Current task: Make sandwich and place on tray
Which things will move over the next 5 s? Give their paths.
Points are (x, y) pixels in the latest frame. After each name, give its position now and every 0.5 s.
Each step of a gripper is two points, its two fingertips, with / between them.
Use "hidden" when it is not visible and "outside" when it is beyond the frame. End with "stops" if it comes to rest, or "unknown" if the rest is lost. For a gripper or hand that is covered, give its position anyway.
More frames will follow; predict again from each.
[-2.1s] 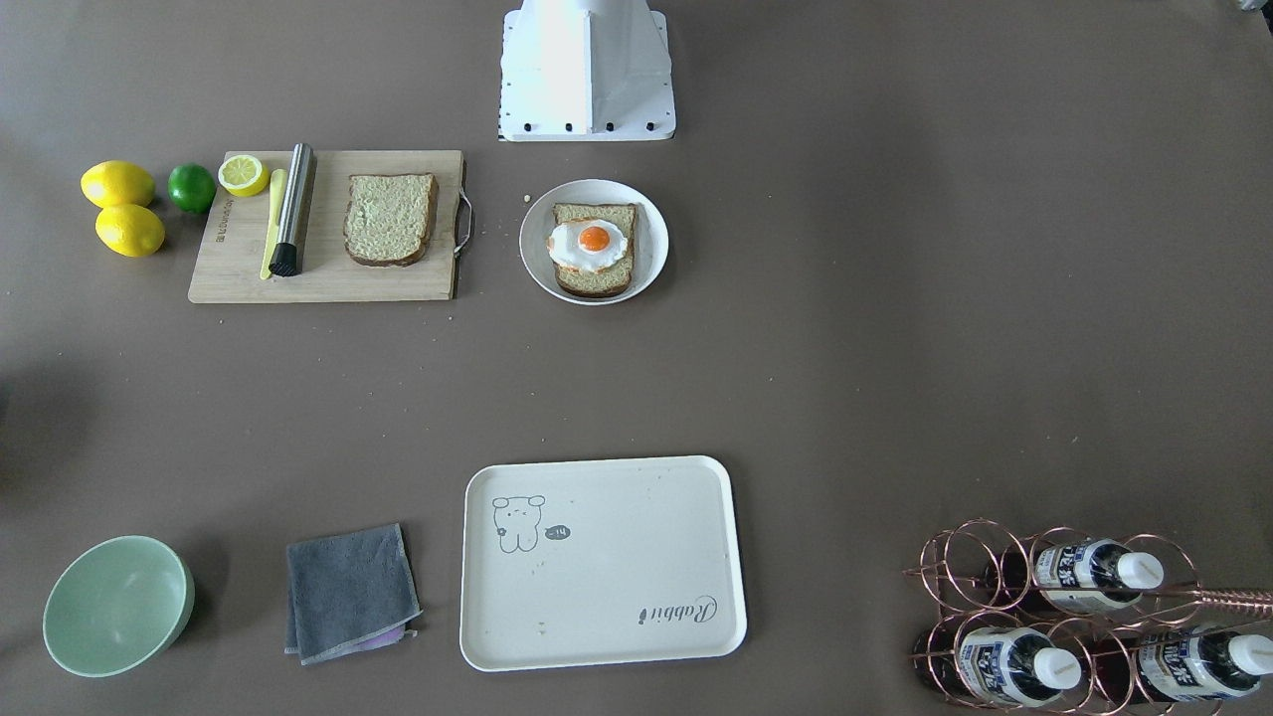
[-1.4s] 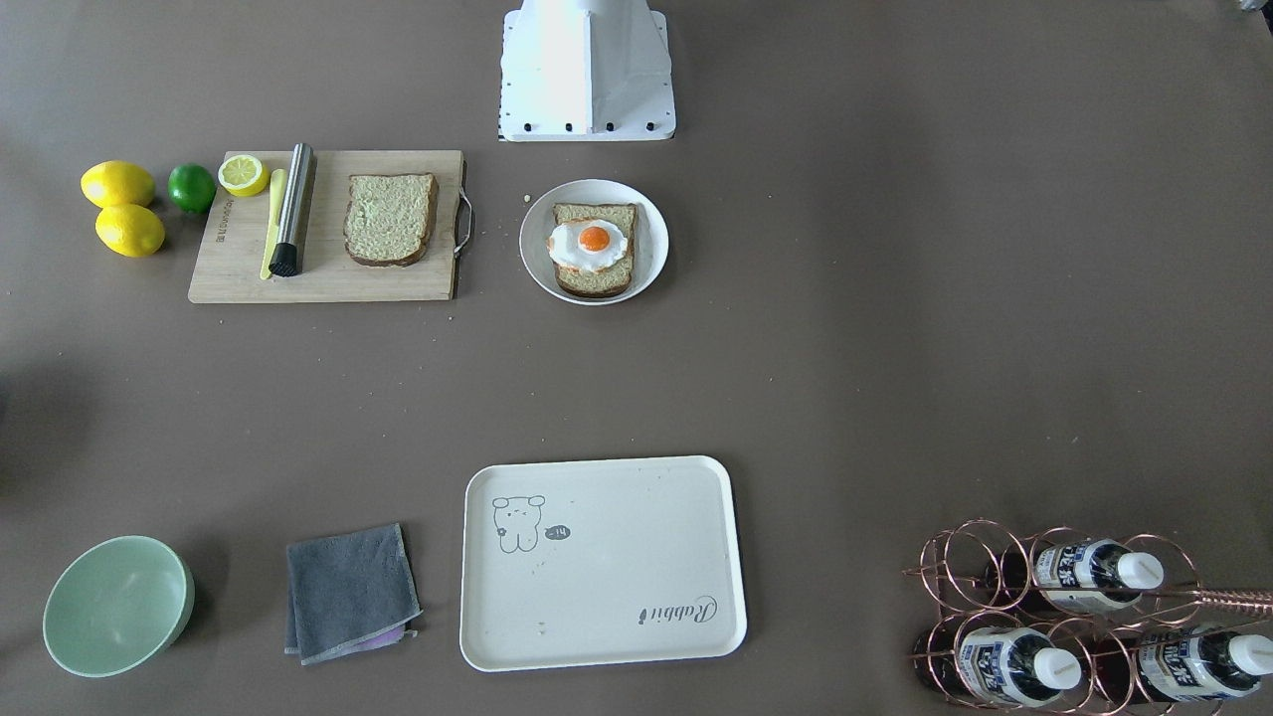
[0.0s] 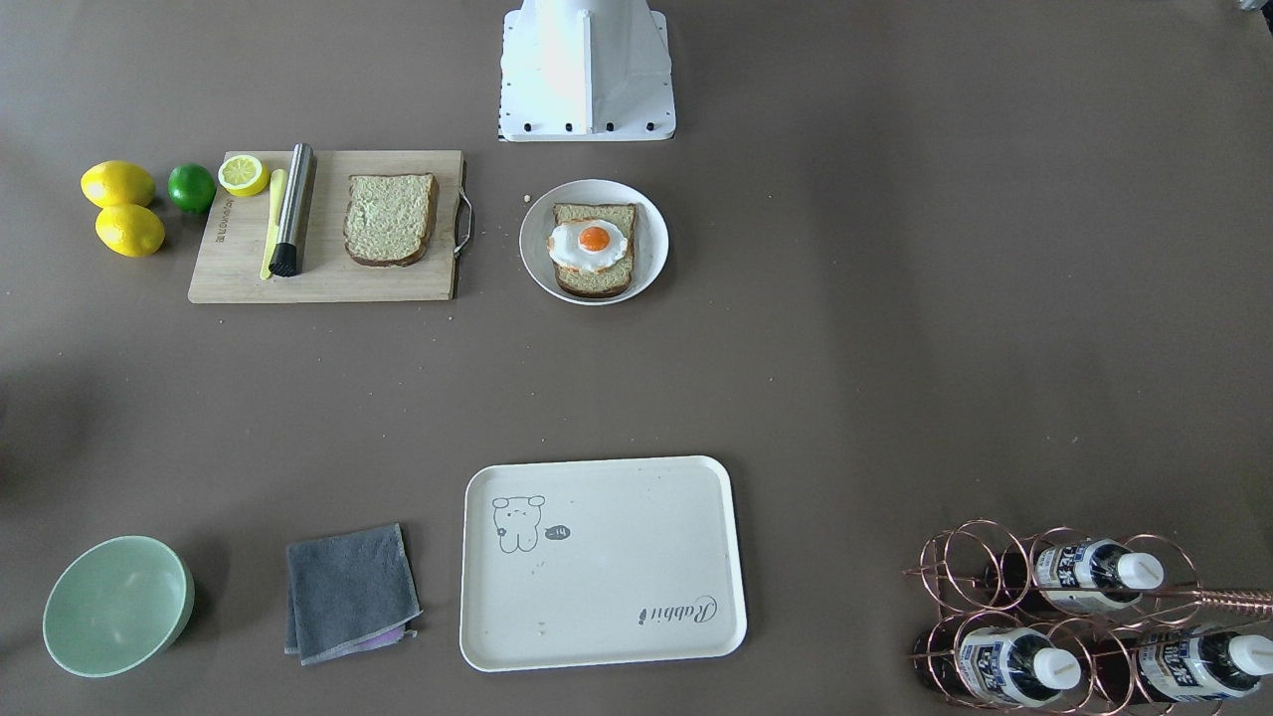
plain bread slice: (390, 219) (390, 219) (390, 219) (390, 219) (390, 219) (390, 219) (390, 218) (388, 217) (414, 216) (449, 215) (484, 215)
robot's right gripper: outside (131, 257)/(56, 263) (259, 229)/(192, 233) (332, 218)/(270, 218) (361, 224)/(304, 224) (371, 232)/(320, 231) (371, 234)/(327, 233) (364, 234)/(342, 234) (363, 232)/(358, 232) (379, 225)/(374, 226) (455, 227)/(451, 228)

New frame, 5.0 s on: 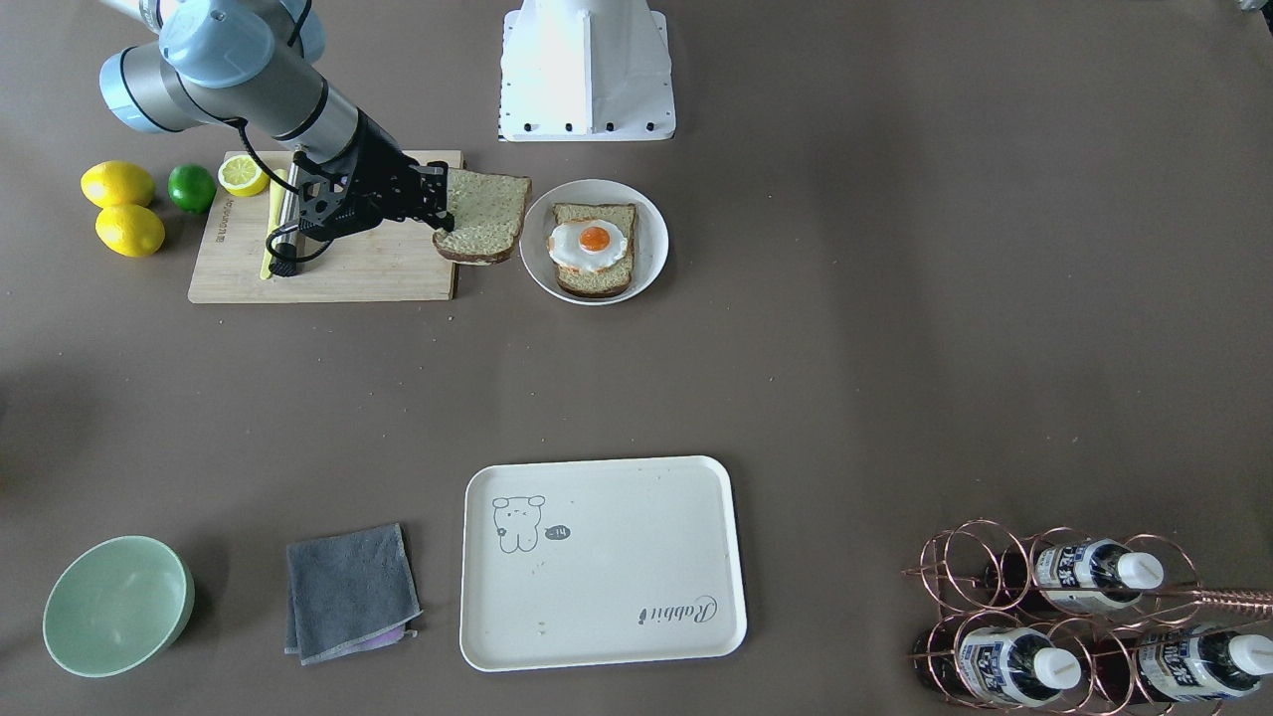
plain bread slice: (481, 215) (527, 218) (572, 220) (584, 224) (593, 228) stops
robot's left gripper: outside outside outside outside outside outside outside outside/(1231, 180) (1155, 212)/(1095, 204) (1015, 234)/(955, 230) (879, 224)/(819, 219)
robot's right gripper: (450, 227)/(445, 228) (521, 223)/(517, 224) (549, 233)/(544, 235) (556, 238)/(552, 239) (565, 240)/(561, 241) (569, 245)/(563, 247) (579, 243)/(547, 250) (544, 247)/(485, 258) (451, 272)/(392, 279) (293, 283)/(231, 294) (135, 277)/(68, 292)

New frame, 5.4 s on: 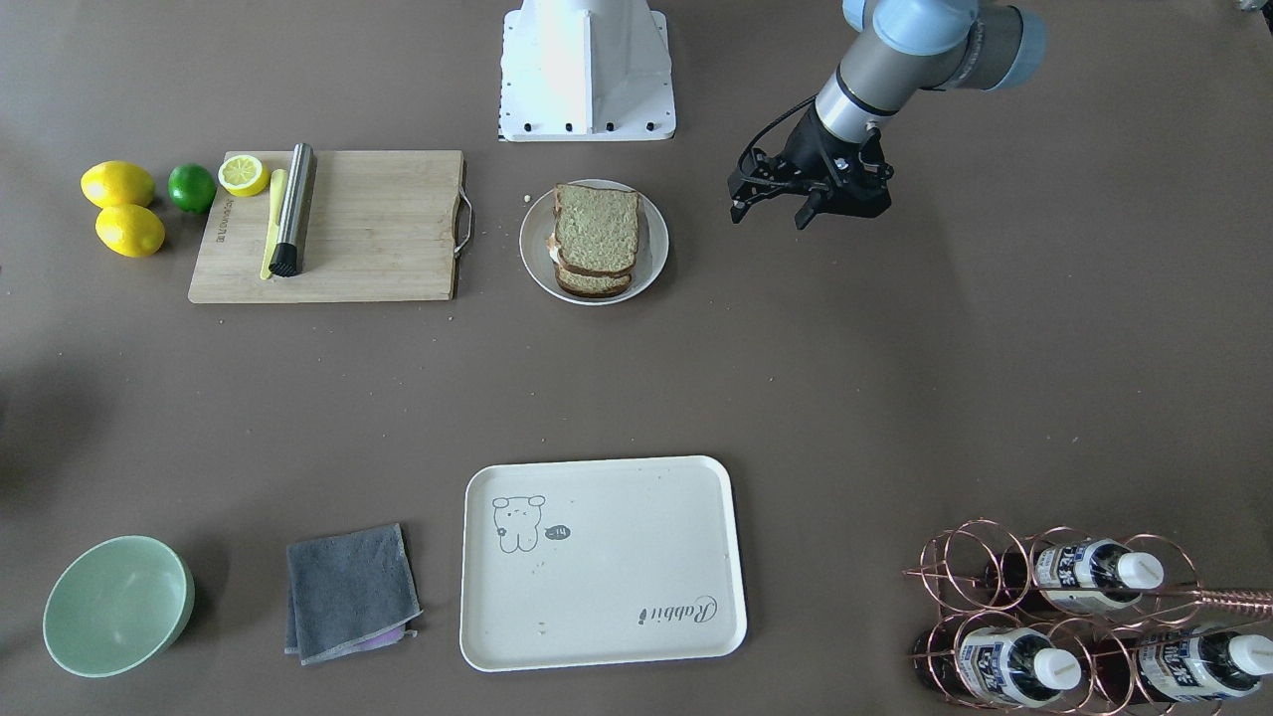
plain bread slice: (597, 231) (597, 231) (597, 231) (597, 231) (596, 235) (595, 246) (593, 257) (584, 317) (590, 413) (603, 513) (605, 551)
round white plate: (593, 243) (593, 243) (593, 243) (593, 243) (593, 247) (593, 258) (593, 269) (585, 330) (592, 426) (604, 524) (606, 560)
egg-topped bread slice: (595, 251) (595, 251) (595, 251) (595, 251) (594, 255) (594, 266) (593, 277) (585, 340) (592, 434) (604, 530) (606, 565)
fried egg: (587, 245) (587, 245) (587, 245) (587, 245) (586, 249) (586, 260) (585, 271) (577, 332) (584, 427) (597, 524) (599, 560)
robot's left gripper: (794, 233)/(735, 227) (722, 246)/(667, 238) (686, 254)/(650, 248) (676, 251)/(645, 246) (670, 250)/(647, 246) (658, 249)/(656, 248) (659, 260)/(658, 260) (660, 318)/(658, 318) (662, 443)/(659, 443) (677, 526)/(676, 527) (681, 546)/(678, 547)
robot's right gripper: (3, 273)/outside outside outside stops

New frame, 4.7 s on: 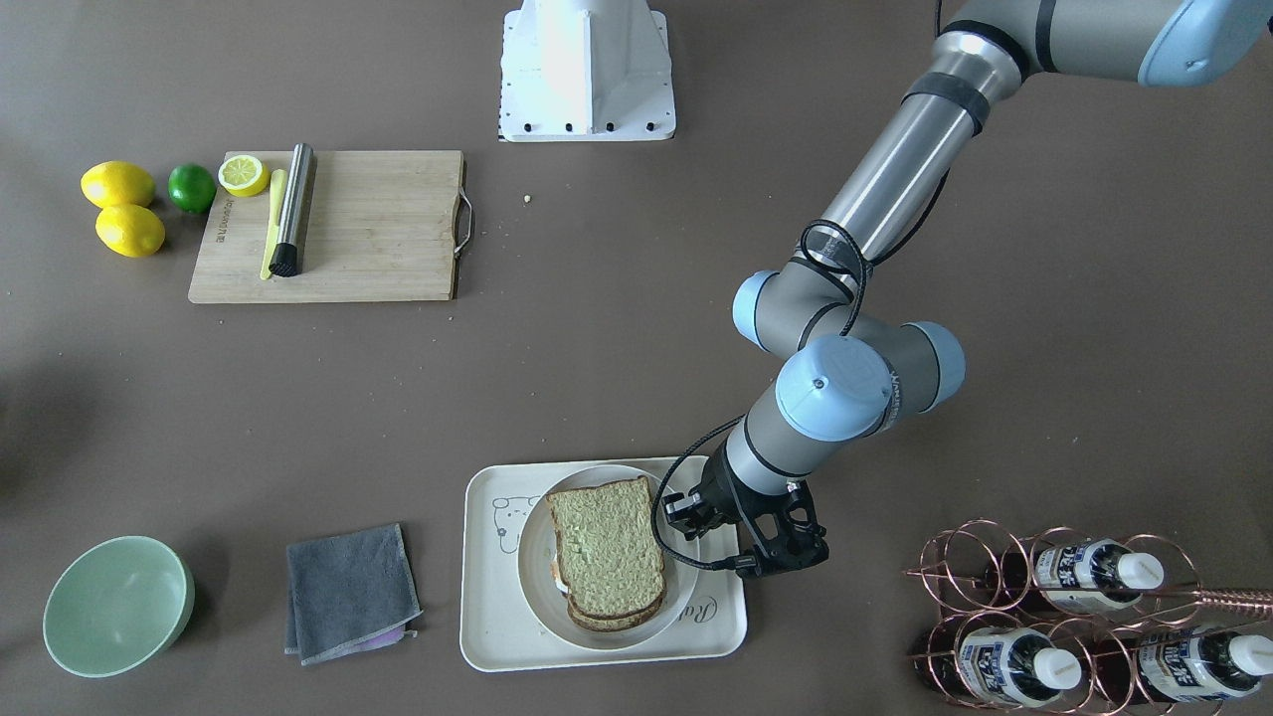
robot's left gripper: (682, 538)/(680, 538) (678, 548)/(673, 549) (723, 521)/(661, 529) (864, 405)/(784, 404) (1087, 313)/(991, 303) outside/(1201, 245) outside outside outside outside outside

